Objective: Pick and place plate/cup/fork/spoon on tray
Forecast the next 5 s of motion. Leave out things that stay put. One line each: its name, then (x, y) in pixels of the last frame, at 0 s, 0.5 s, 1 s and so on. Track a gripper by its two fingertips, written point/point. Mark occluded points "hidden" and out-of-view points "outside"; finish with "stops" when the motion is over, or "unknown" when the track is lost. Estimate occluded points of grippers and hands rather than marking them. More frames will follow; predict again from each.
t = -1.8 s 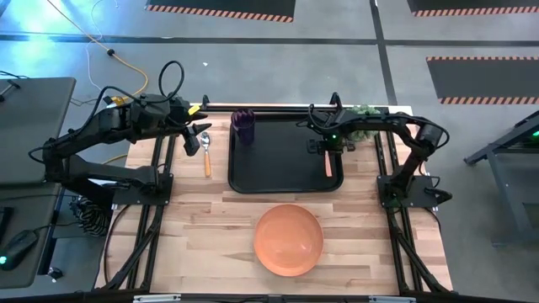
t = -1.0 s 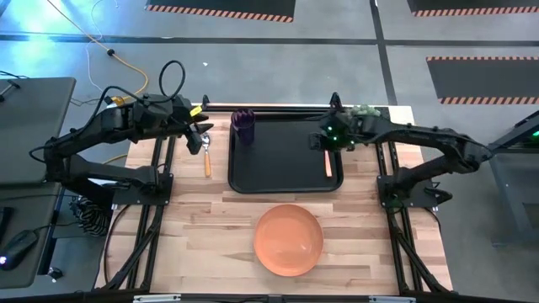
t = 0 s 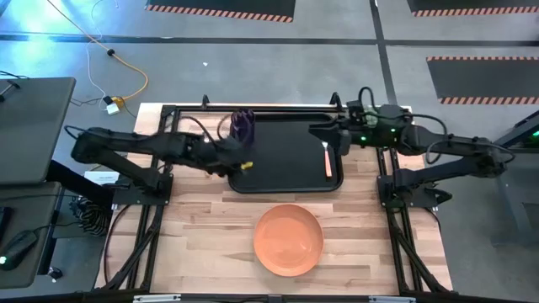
orange plate: (288, 240) (288, 240) (288, 240) (288, 240) (288, 240) (288, 240) (289, 240) (291, 242) (298, 236) (297, 199) (288, 183)
robot's left gripper: (244, 170)/(249, 174) (257, 194)/(262, 198) (258, 205)/(263, 209) (258, 209)/(264, 213) (259, 212)/(265, 216) (260, 214)/(265, 218) (261, 218)/(266, 221) (265, 221)/(265, 221) (271, 214)/(271, 214) (268, 184)/(268, 184) (260, 168)/(260, 168)
robot's right gripper: (310, 130)/(310, 127) (320, 134)/(319, 131) (320, 142)/(318, 139) (319, 145)/(318, 141) stops

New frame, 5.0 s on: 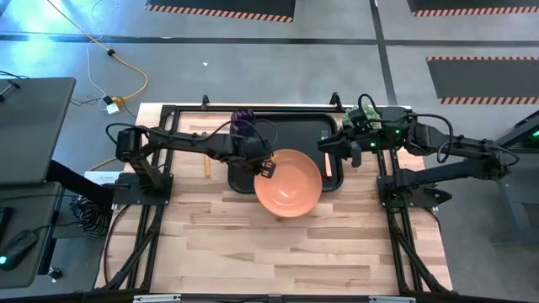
orange plate: (288, 183) (284, 172) (284, 160) (288, 156) (289, 156) (289, 157) (287, 159) (285, 156) (283, 155) stops
robot's left gripper: (260, 168)/(260, 168) (254, 162)/(254, 162) (254, 151)/(254, 151) (258, 148)/(258, 148) (259, 149)/(259, 149) (260, 147)/(260, 147) (254, 157)/(254, 157) (254, 154)/(254, 154) (253, 151)/(253, 151) (249, 151)/(250, 151) (248, 152)/(249, 152)

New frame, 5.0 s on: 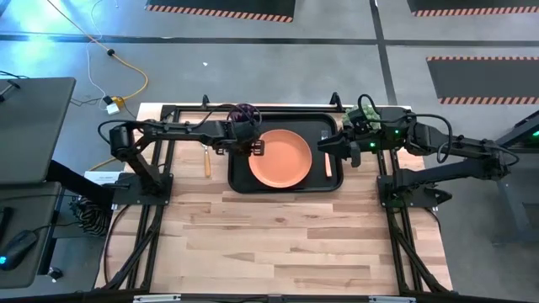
robot's left gripper: (248, 152)/(249, 152) (241, 152)/(242, 152) (221, 164)/(223, 165) (211, 162)/(215, 163) (206, 164)/(209, 164) (204, 161)/(207, 161) (202, 157)/(209, 157) (202, 164)/(208, 163) (204, 163)/(210, 162) (203, 164)/(207, 164) (203, 166)/(205, 166)
robot's right gripper: (319, 148)/(318, 144) (319, 148)/(318, 144) (319, 148)/(318, 144) (319, 147)/(318, 143) (318, 142)/(318, 139) (318, 140)/(318, 137) (318, 139)/(318, 136) stops

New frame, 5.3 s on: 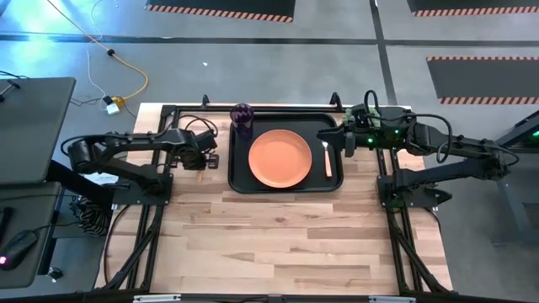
spoon with orange handle: (201, 159) (208, 163) (220, 165) (239, 163) (262, 175) (271, 202) (276, 217) (273, 222) (269, 224) stops
robot's left gripper: (199, 169)/(201, 169) (204, 174)/(206, 174) (222, 177)/(223, 177) (238, 171)/(239, 171) (258, 188)/(260, 188) (269, 214)/(271, 215) (271, 229)/(273, 230) (271, 235)/(274, 235) (265, 233)/(268, 234) stops
robot's right gripper: (318, 135)/(319, 133) (318, 135)/(319, 133) (318, 135)/(319, 133) (318, 136)/(319, 133) (318, 139)/(319, 137) (321, 136)/(323, 136) (319, 143)/(323, 143) (316, 152)/(320, 151) stops

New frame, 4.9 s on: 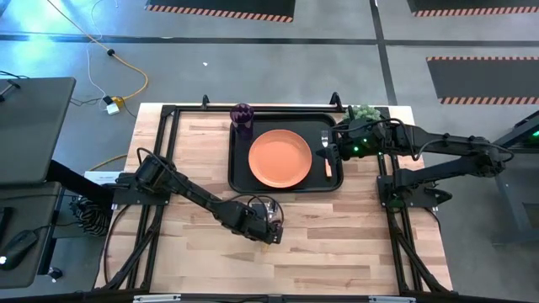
robot's left gripper: (263, 235)/(269, 237) (262, 232)/(268, 235) (245, 208)/(250, 212) (228, 186)/(230, 193) (208, 174)/(210, 181) (203, 172)/(205, 180) stops
robot's right gripper: (317, 153)/(321, 152) (315, 158)/(319, 156) (309, 173)/(310, 170) (309, 158)/(307, 154) (287, 165)/(285, 162) (265, 187)/(270, 186) (256, 214)/(263, 214) (263, 225)/(270, 225) (265, 230)/(272, 231) stops

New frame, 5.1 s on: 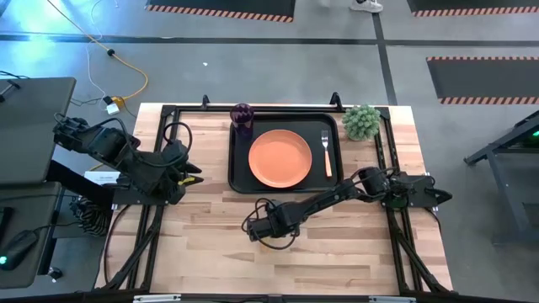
robot's right gripper: (265, 232)/(272, 233) (269, 232)/(270, 232) (269, 232)/(270, 232) (265, 233)/(269, 233) (262, 233)/(266, 233) (269, 232)/(273, 232) (279, 227)/(282, 227) (280, 226)/(281, 226) (279, 227)/(280, 227) (277, 228)/(279, 227) (282, 214)/(283, 214)

